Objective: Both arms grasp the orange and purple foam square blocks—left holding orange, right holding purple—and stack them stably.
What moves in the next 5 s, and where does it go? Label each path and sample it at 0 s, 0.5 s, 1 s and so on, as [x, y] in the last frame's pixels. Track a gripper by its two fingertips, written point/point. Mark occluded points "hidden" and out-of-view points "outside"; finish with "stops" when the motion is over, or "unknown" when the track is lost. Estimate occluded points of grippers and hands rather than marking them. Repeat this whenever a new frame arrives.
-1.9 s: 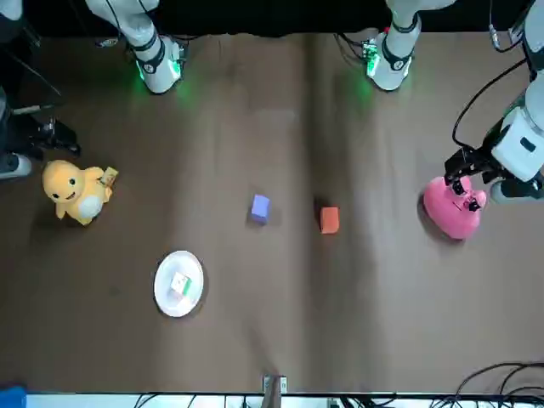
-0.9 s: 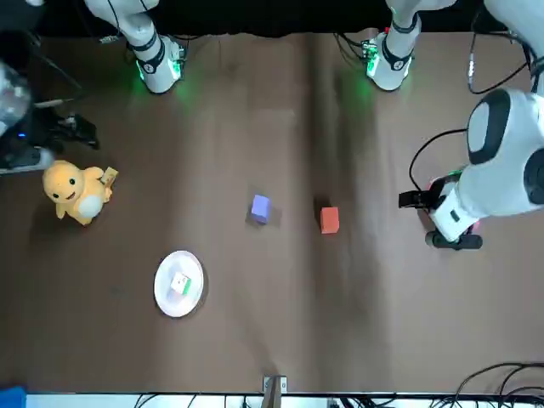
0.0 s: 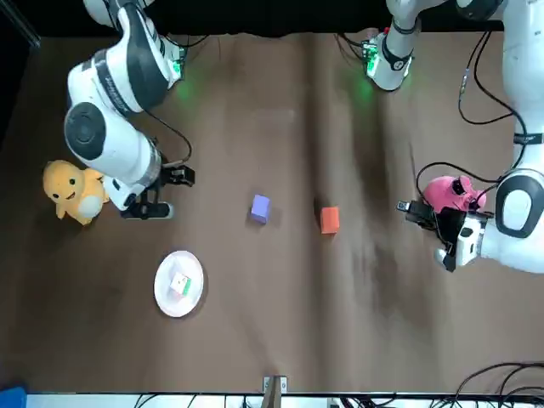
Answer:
left gripper: [192, 184]/[191, 174] [229, 196]/[229, 185] [247, 204]/[241, 186] [258, 212]/[249, 188] [260, 219]/[254, 190] [261, 227]/[258, 191] [258, 229]/[259, 189] [258, 232]/[261, 189] [256, 229]/[262, 189] stops
right gripper: [397, 205]/[406, 218] [393, 199]/[396, 219] [388, 196]/[385, 224] [381, 196]/[373, 228] [368, 199]/[361, 232] [355, 203]/[349, 237] [342, 204]/[342, 238] [336, 204]/[337, 237] [334, 201]/[335, 234] [333, 200]/[335, 232] [330, 203]/[331, 232]

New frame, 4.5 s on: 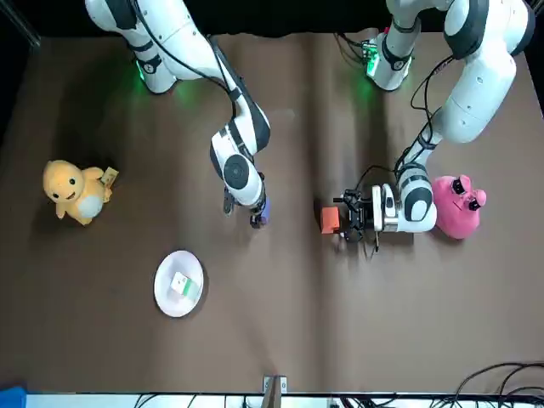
purple foam block: [260, 209] [260, 209] [259, 210] [259, 209] [257, 207] [256, 205] [261, 201] [267, 197] [271, 196] stops
orange foam block: [329, 220] [328, 220] [326, 220] [315, 218] [298, 214] [281, 210] [274, 207] stops
left gripper: [257, 227]/[262, 189] [257, 226]/[261, 193] [257, 224]/[261, 197] [256, 223]/[260, 198] [255, 222]/[259, 197] [254, 221]/[258, 195] [258, 217]/[262, 190] [264, 213]/[269, 186] [268, 212]/[272, 185] stops
right gripper: [333, 200]/[335, 232] [329, 203]/[330, 232] [325, 207]/[326, 231] [314, 206]/[314, 229] [297, 203]/[297, 226] [281, 199]/[280, 222] [274, 197]/[273, 220] stops

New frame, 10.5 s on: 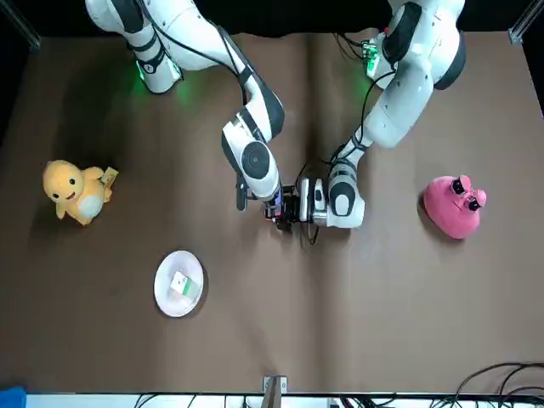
left gripper: [271, 212]/[275, 187] [271, 213]/[275, 187] [269, 213]/[274, 188] [269, 213]/[274, 188] [269, 214]/[274, 187] [268, 215]/[274, 186] [267, 217]/[275, 184] [266, 219]/[273, 182] [262, 224]/[269, 179] [255, 229]/[261, 178] [248, 234]/[252, 176]
right gripper: [272, 196]/[271, 218] [272, 196]/[271, 218] [272, 196]/[271, 219] [272, 196]/[271, 219] [272, 197]/[271, 221] [273, 197]/[271, 223] [274, 197]/[271, 225] [275, 197]/[273, 227] [278, 198]/[275, 228] [282, 199]/[279, 229] [285, 199]/[283, 229]

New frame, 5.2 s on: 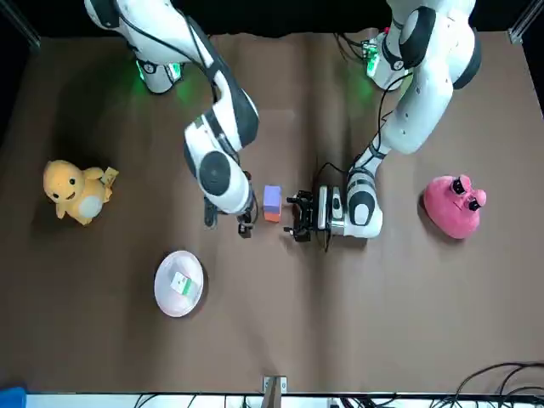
left gripper: [246, 236]/[249, 176] [206, 229]/[207, 186] [167, 221]/[164, 196] [128, 207]/[124, 194] [91, 181]/[87, 168] [67, 154]/[62, 140] [61, 142]/[55, 129] [52, 148]/[47, 134] stops
right gripper: [286, 200]/[284, 229] [299, 205]/[297, 237] [312, 210]/[309, 244] [321, 211]/[320, 246] [324, 203]/[326, 238] [331, 198]/[337, 228] [350, 201]/[364, 220] [372, 200]/[390, 214] [399, 183]/[410, 196] [425, 166]/[429, 178] [438, 158]/[441, 169]

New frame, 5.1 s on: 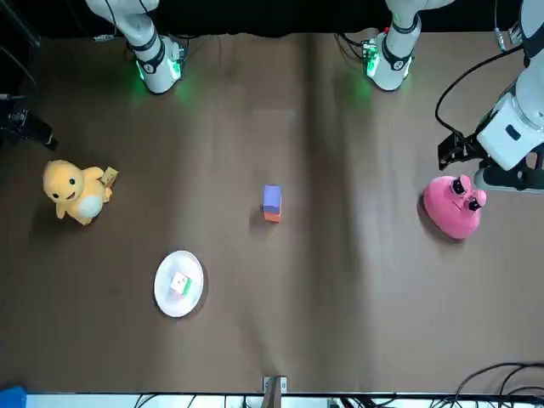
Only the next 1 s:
right gripper: [439, 158]/[441, 169] [433, 173]/[436, 184] [434, 170]/[437, 181]

